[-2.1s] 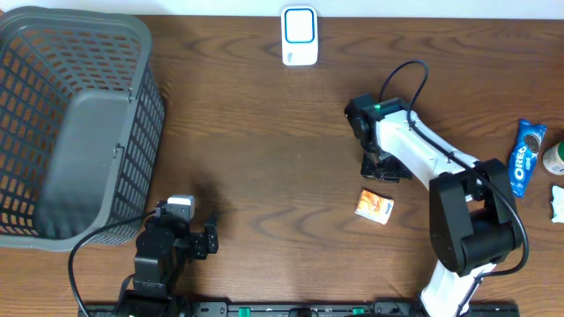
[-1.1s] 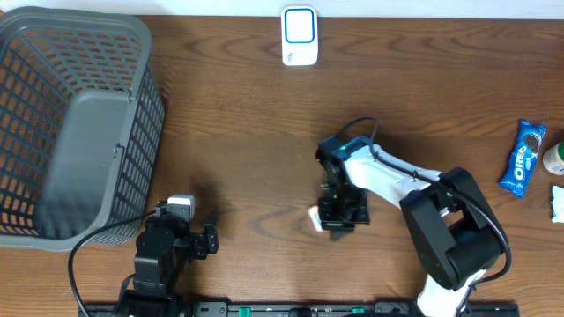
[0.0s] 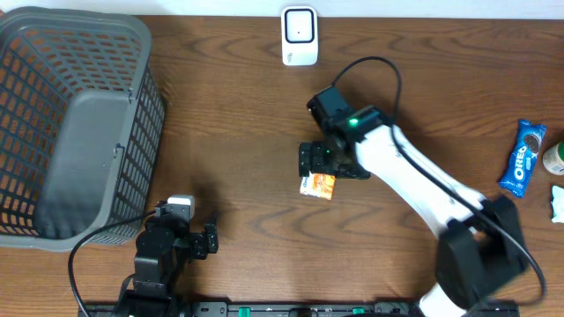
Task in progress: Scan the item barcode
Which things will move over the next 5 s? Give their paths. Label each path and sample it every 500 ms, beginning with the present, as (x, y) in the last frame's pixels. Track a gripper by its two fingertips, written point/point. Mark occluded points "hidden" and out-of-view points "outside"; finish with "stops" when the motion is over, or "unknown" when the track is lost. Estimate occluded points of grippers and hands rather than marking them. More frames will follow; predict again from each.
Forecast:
small orange and white packet: (317, 185) (317, 185) (318, 189) (328, 201) (318, 173) (300, 88) (297, 19) (300, 4) hidden hidden (483, 123)
robot's right gripper: (305, 170)/(347, 171) (299, 179)/(338, 182) (308, 185)/(329, 187) (319, 200)/(338, 202) (311, 181)/(328, 182) (290, 77)/(303, 74) (286, 16)/(298, 12) (297, 14)/(309, 11) (301, 10)/(313, 6) (380, 68)/(395, 66) (506, 120)/(523, 127)

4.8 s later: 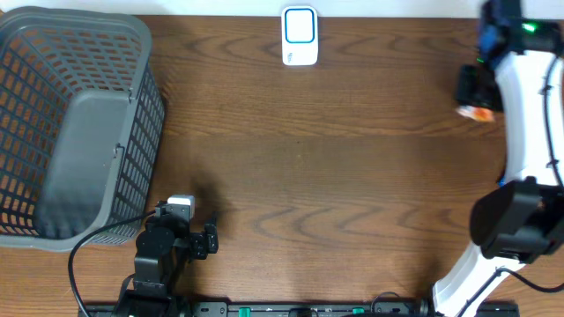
small orange and white packet: (476, 110) (493, 142) (497, 154) stops
robot's right gripper: (470, 103)/(491, 106) (508, 142)/(542, 161) (507, 89)/(554, 121) (466, 108)/(521, 132) (496, 88)/(559, 112) (518, 150)/outside (478, 162)/(538, 169) (447, 165)/(492, 174) (430, 174)/(471, 185) stops

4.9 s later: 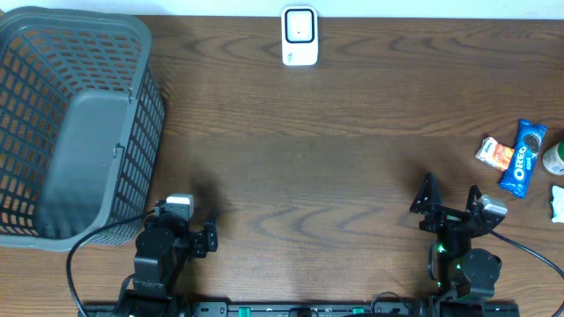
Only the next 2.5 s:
robot's left gripper: (171, 207)/(210, 209) (163, 187)/(204, 188) (153, 186)/(195, 184) (151, 181)/(194, 181) stops

